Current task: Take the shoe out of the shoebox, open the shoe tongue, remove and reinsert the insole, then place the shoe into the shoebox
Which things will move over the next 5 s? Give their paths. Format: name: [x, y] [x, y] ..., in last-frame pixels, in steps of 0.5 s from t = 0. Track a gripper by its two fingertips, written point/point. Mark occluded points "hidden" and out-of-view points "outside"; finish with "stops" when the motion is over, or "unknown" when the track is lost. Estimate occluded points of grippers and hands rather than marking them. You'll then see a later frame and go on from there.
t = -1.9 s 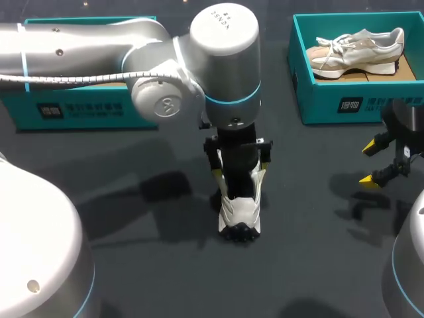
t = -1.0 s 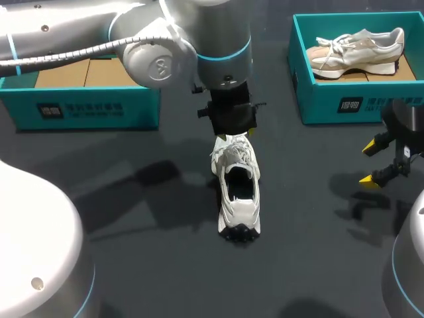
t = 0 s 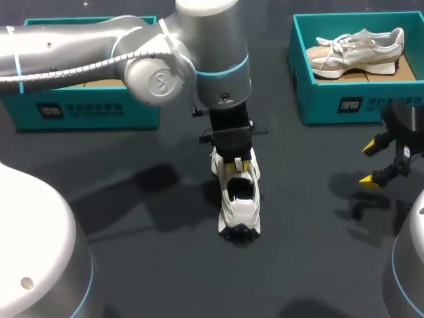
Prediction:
robot's left gripper: [242, 168]/[236, 169] [242, 171]/[234, 172] [247, 178]/[236, 179] [244, 153]/[210, 167] [244, 152]/[211, 174] [235, 156]/[219, 187] [227, 164]/[229, 197] [238, 184]/[241, 218] [243, 200]/[244, 227] [242, 212]/[243, 237] [241, 216]/[242, 238]

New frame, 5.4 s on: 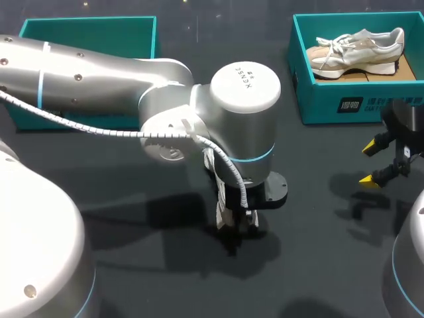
white and black sneaker: [232, 181] [231, 163] [221, 127] [207, 90] [192, 71] [144, 38] [129, 29] [95, 20] [56, 11] [53, 13] [57, 16]
robot's left gripper: [240, 223]/[241, 232] [242, 222]/[242, 227] [228, 180]/[228, 184] [208, 130]/[207, 133] [199, 122]/[198, 125] [146, 84]/[146, 87] [132, 77]/[132, 79] [71, 45]/[70, 47] [34, 37]/[32, 38] [20, 35]/[17, 36] [10, 33]/[5, 34]

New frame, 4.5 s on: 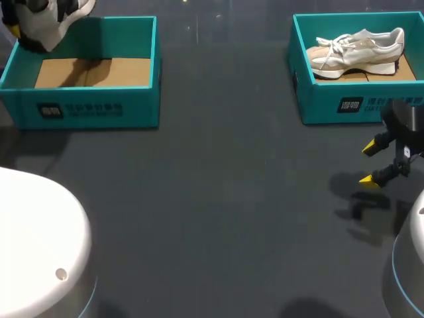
white and black sneaker: [53, 13] [57, 16] [65, 22] [66, 28] [72, 46] [74, 53] [81, 66] [84, 77] [85, 84] stops
robot's left gripper: [20, 35]/[17, 36] [10, 33]/[5, 34] [5, 28]/outside [2, 30]/outside [13, 47]/[9, 46] [17, 52]/[13, 51] [28, 69]/[23, 67] [29, 81]/[25, 80] [31, 89]/[26, 88] [33, 93]/[29, 92] [35, 95]/[31, 94]

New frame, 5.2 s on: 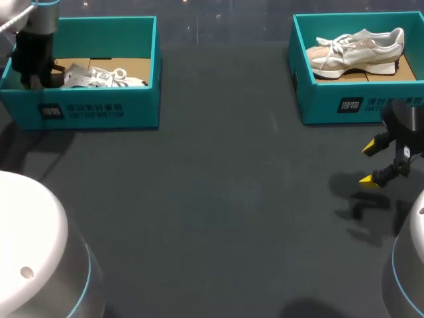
robot's left gripper: [41, 95]/[31, 93] [43, 91]/[28, 87] [42, 73]/[13, 68] [30, 58]/outside [12, 53]/outside stops
robot's right gripper: [362, 185]/[364, 158] [362, 185]/[364, 158] [362, 185]/[364, 158] [362, 185]/[364, 158] [362, 185]/[364, 158] [366, 160]/[376, 138] [367, 107]/[393, 94] [380, 81]/[413, 74] [389, 46]/[423, 40] [386, 29]/[419, 20] [379, 24]/[411, 15]

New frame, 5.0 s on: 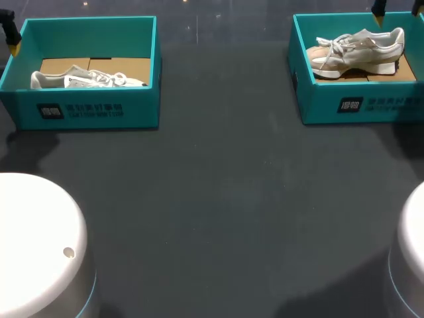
white and beige sneaker: [356, 54] [356, 54] [356, 54] [356, 54] [356, 54] [356, 54] [356, 54] [356, 55] [355, 57] [357, 51] [361, 36]
robot's right gripper: [379, 25]/[411, 16] [379, 28]/[410, 19] [383, 30]/[413, 22] [384, 38]/[414, 31] [389, 43]/[408, 38] [389, 48]/[407, 44] [388, 53]/[408, 50] [386, 57]/[409, 54] [395, 57]/[401, 56] [397, 53]/[403, 53] [408, 34]/[414, 33]

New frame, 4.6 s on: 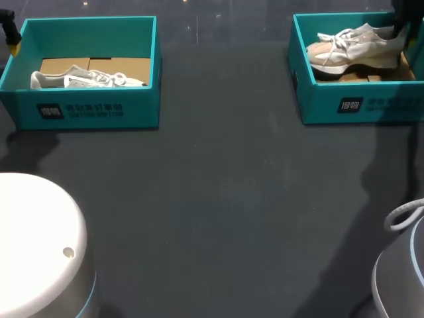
white and beige sneaker: [357, 49] [363, 32] [369, 17] [374, 8] hidden hidden [336, 12] [315, 34] [312, 48] [296, 89] [272, 138]
robot's right gripper: [400, 48]/[406, 48] [410, 29]/[417, 28] [420, 12]/outside [422, 11]/outside outside outside [396, 3]/[404, 2] [379, 37]/[387, 36] [377, 41]/[386, 40] [358, 81]/[366, 80] [332, 133]/[341, 132]

